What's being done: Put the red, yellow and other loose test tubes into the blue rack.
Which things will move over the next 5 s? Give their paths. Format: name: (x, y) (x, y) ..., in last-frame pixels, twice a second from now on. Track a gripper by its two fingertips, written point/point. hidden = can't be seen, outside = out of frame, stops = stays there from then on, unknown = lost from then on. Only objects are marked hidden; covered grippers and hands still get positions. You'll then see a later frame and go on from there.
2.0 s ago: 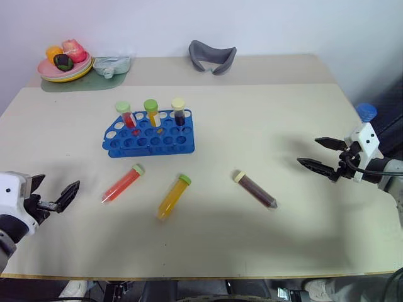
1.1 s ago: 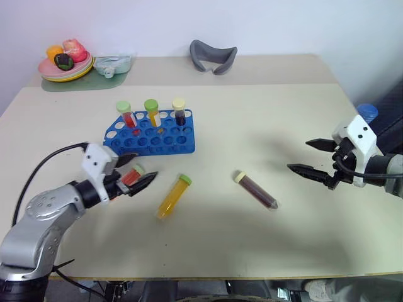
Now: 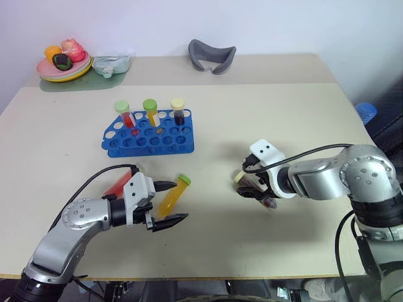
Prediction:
dark brown test tube with cream cap: (256, 190) (256, 190) (256, 190) (250, 181) (196, 124) (176, 119) (171, 119) (171, 120) (173, 123) (176, 131) (178, 131)
left gripper: (178, 184)/(188, 215) (177, 181)/(188, 211) (175, 180)/(187, 209) (172, 179)/(185, 208) (127, 156)/(150, 172) (114, 150)/(141, 160) (126, 152)/(151, 163) (132, 155)/(157, 167) (133, 152)/(157, 164) (134, 151)/(159, 164) (143, 142)/(167, 159)
right gripper: (237, 190)/(251, 174) (237, 191)/(253, 176) (240, 189)/(252, 179) (237, 181)/(247, 171) (183, 122)/(200, 111) (161, 113)/(179, 106) (157, 112)/(174, 106) (158, 113)/(174, 107) (161, 116)/(178, 110) (160, 116)/(185, 101) (208, 156)/(221, 130)

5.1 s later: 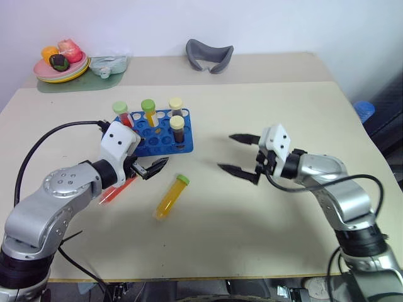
yellow test tube with green cap: (171, 197) (173, 197) (170, 194) (165, 191) (159, 186) (155, 184) (152, 174) (135, 123) (148, 115) (158, 121) (158, 121)
left gripper: (144, 140)/(169, 158) (156, 162)/(177, 181) (161, 176)/(179, 188) (162, 181)/(176, 188) (158, 176)/(171, 183) (155, 174)/(168, 182) (150, 164)/(163, 171) (126, 111)/(144, 114) (139, 104)/(156, 105) (150, 111)/(165, 112) (151, 110)/(166, 111)
right gripper: (217, 164)/(229, 136) (236, 194)/(241, 163) (231, 199)/(236, 167) (228, 201)/(233, 168) (228, 202)/(232, 169) (226, 207)/(230, 173) (224, 206)/(228, 172) (215, 192)/(223, 159) (209, 183)/(220, 153) stops

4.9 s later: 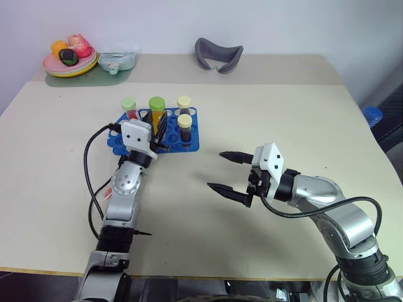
yellow test tube with green cap: (159, 121) (157, 121) (157, 121) (157, 127) (156, 131) (154, 132) (152, 132) (156, 132) (152, 133) (154, 133) (156, 132)
red test tube with light green cap: (126, 181) (126, 181) (126, 181) (125, 181) (125, 181) (122, 182) (122, 182) (125, 182) (122, 181) (122, 164) (123, 141)
left gripper: (151, 110)/(166, 111) (149, 111)/(164, 112) (149, 111)/(164, 112) (130, 98)/(155, 105) (105, 80)/(142, 93) (106, 138)/(134, 157) (115, 169)/(133, 187) (122, 165)/(141, 181) (123, 167)/(136, 176) (119, 151)/(134, 156) (115, 130)/(132, 131)
right gripper: (207, 183)/(219, 154) (205, 185)/(217, 155) (205, 186)/(217, 155) (204, 187)/(216, 157) (204, 188)/(215, 158) (202, 191)/(212, 160) (200, 190)/(210, 159) stops

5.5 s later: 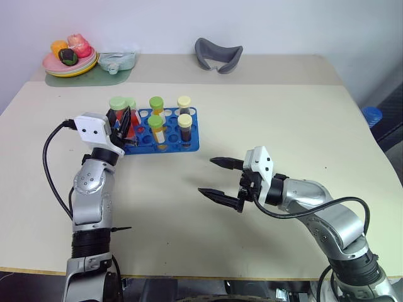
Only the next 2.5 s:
red test tube with light green cap: (124, 118) (127, 120) (128, 122) (128, 125) (129, 129) (129, 132)
left gripper: (111, 108)/(130, 106) (114, 110)/(132, 107) (115, 112)/(133, 109) (108, 119)/(127, 117) (76, 142)/(104, 144) (50, 165)/(84, 172)
right gripper: (198, 189)/(209, 159) (198, 188)/(209, 159) (197, 187)/(209, 159) (202, 186)/(214, 158) (227, 178)/(240, 153) (254, 170)/(268, 148)

